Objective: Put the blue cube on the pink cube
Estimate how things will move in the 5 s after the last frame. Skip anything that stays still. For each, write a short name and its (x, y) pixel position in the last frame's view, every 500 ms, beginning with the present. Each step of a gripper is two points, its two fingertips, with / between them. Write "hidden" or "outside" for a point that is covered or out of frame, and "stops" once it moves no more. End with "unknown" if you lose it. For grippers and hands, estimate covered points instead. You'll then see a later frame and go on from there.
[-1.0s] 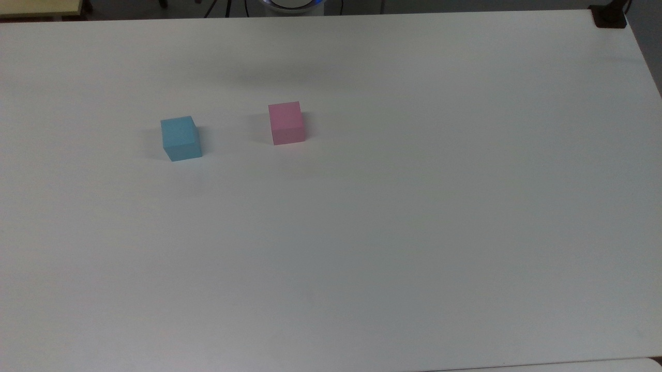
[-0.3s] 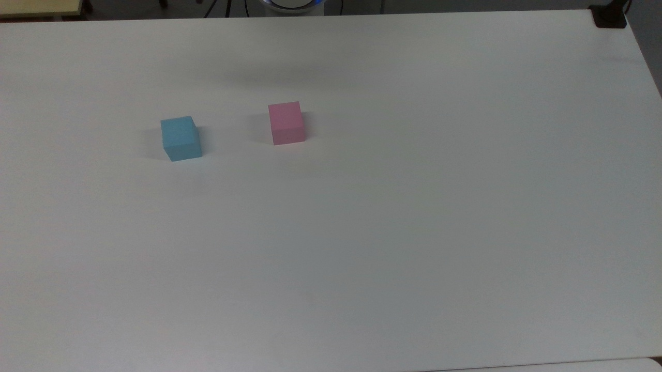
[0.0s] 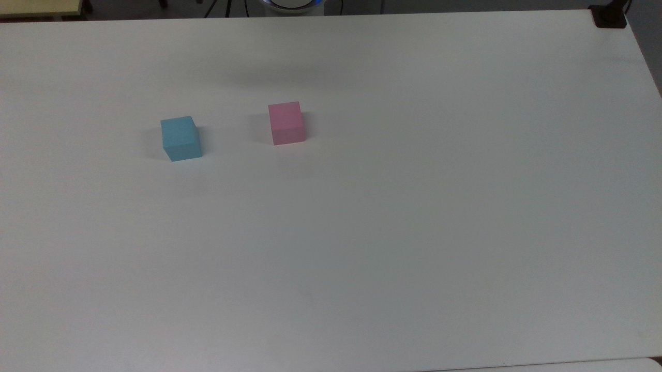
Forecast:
blue cube: (181, 138) (181, 138) (181, 138) (181, 138) (181, 138) (186, 138) (192, 110) (235, 88) (275, 96) (278, 110) (274, 113)
gripper: outside outside (132, 14)/(188, 24) (124, 84)/(175, 87) (151, 122)/(198, 115) (165, 143)/(209, 136) (180, 132)/(207, 127) (221, 82)/(250, 77) (264, 99)/(291, 96) (267, 113)/(298, 110) (251, 106)/(298, 103)

